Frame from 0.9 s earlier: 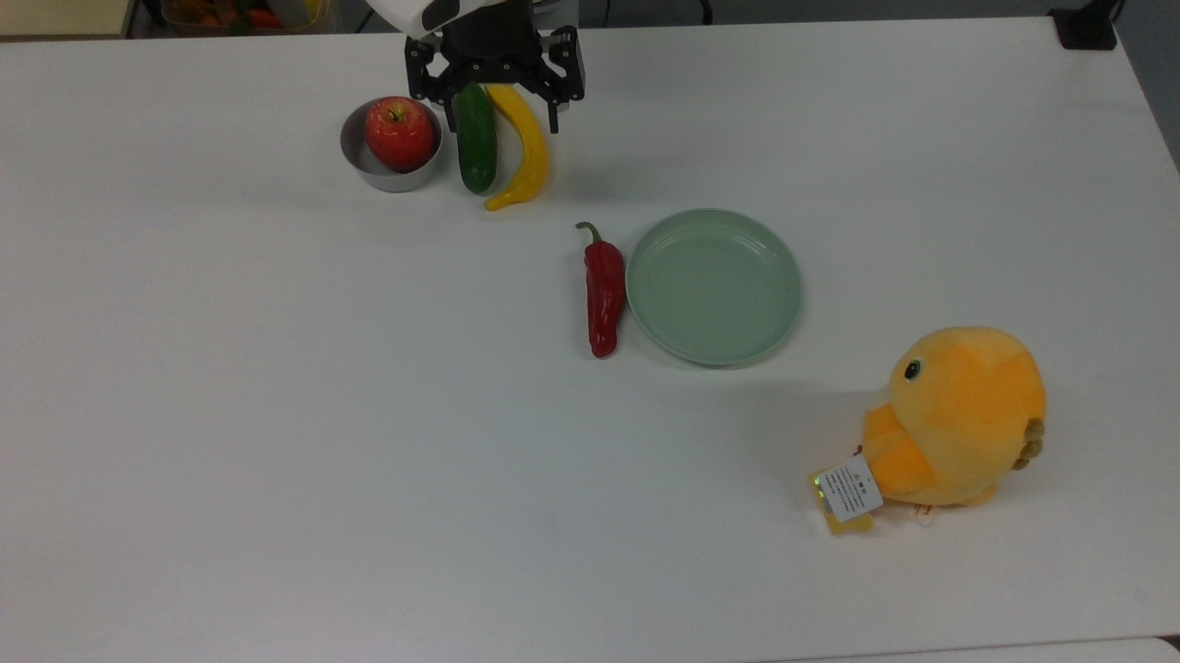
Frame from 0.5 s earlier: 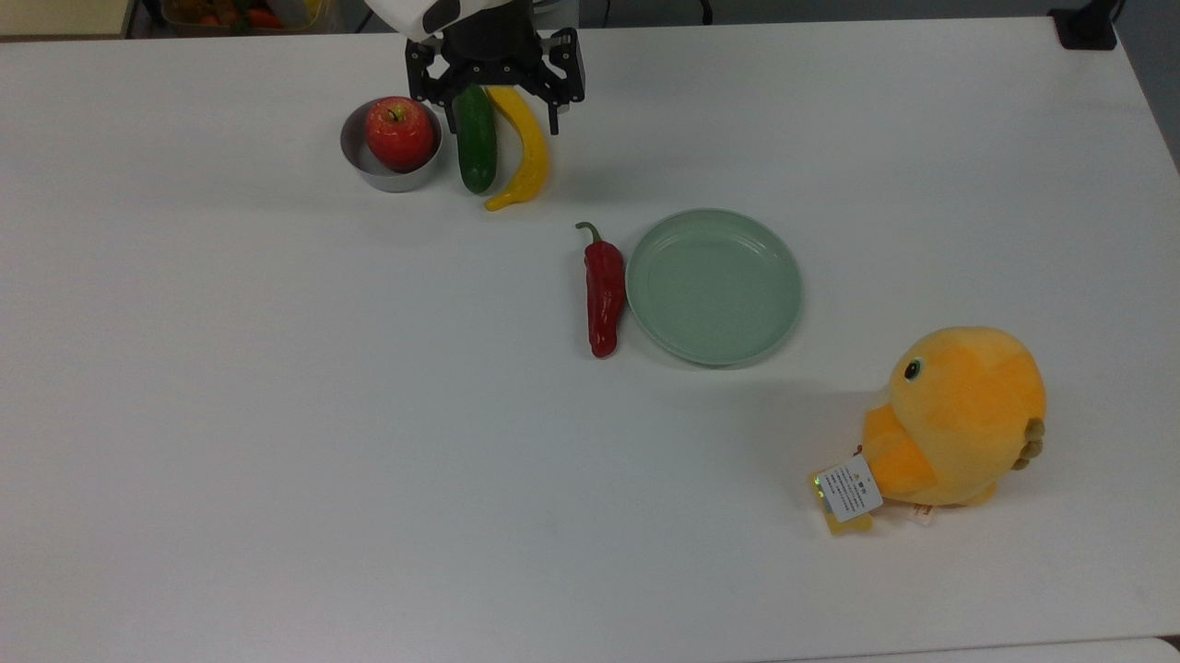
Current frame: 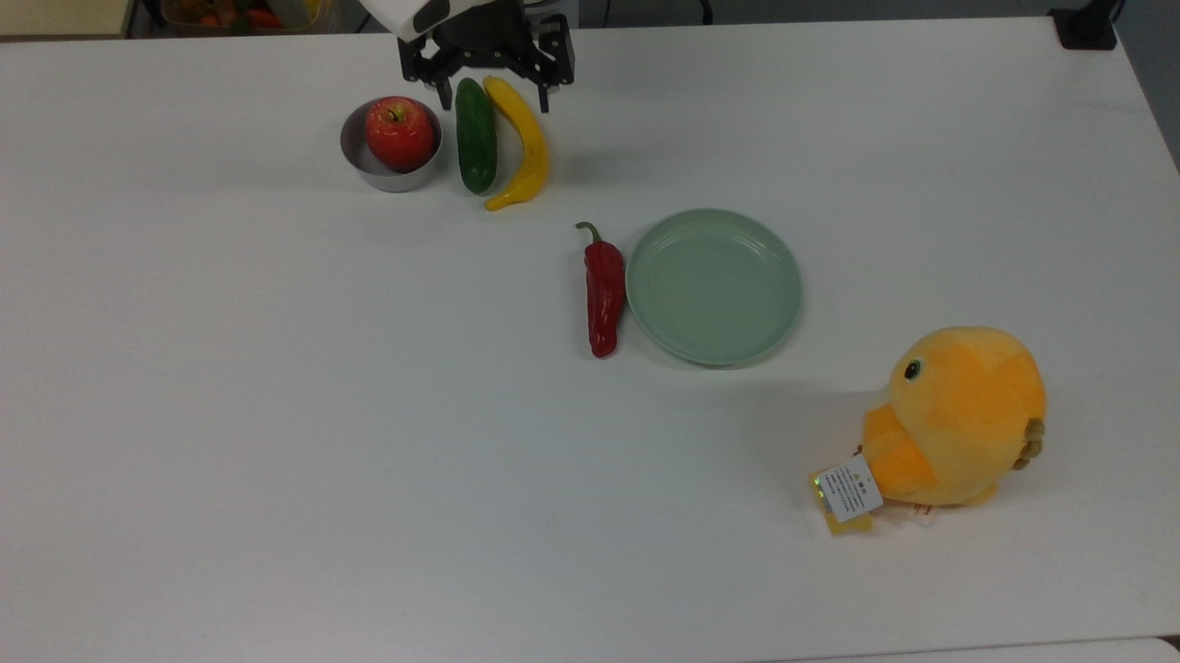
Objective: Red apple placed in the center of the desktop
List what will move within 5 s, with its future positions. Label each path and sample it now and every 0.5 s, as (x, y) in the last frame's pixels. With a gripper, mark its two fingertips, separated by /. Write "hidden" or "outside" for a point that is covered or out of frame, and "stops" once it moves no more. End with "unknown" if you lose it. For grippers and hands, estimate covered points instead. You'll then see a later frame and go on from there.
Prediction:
red apple: (400, 134) (400, 134) (400, 134) (400, 134) (400, 135) (396, 136) (396, 136) (381, 121) (383, 168) (412, 240) (438, 274)
gripper: (452, 103)/(541, 105) (383, 83)/(470, 86) (367, 88)/(447, 93) (348, 115)/(424, 120) (351, 122)/(426, 125) (367, 129)/(422, 131) (368, 130)/(422, 131) (352, 116)/(410, 116) (346, 139)/(409, 141) (378, 229)/(438, 238) (409, 267)/(467, 278)

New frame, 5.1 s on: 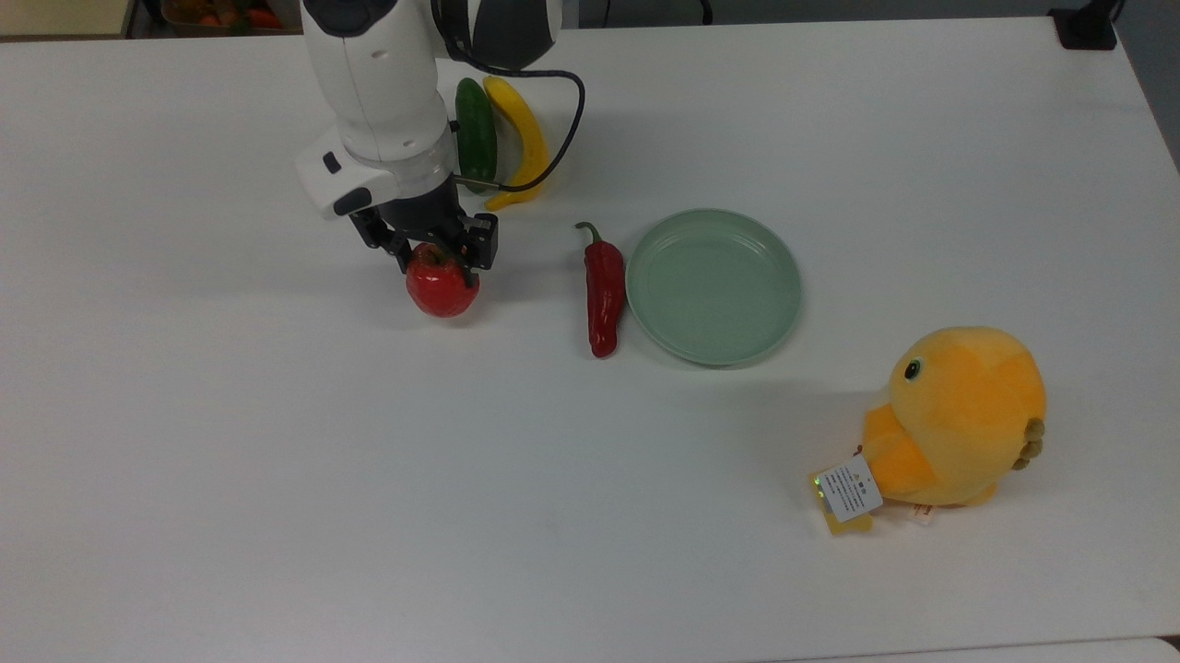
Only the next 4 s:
gripper: (412, 268)/(469, 280) (412, 272)/(487, 286) (402, 275)/(481, 291) (369, 226)/(454, 245) (378, 146)/(468, 162) (438, 138)/(528, 146) (429, 116)/(520, 124) (430, 110)/(520, 119) (423, 108)/(514, 117)

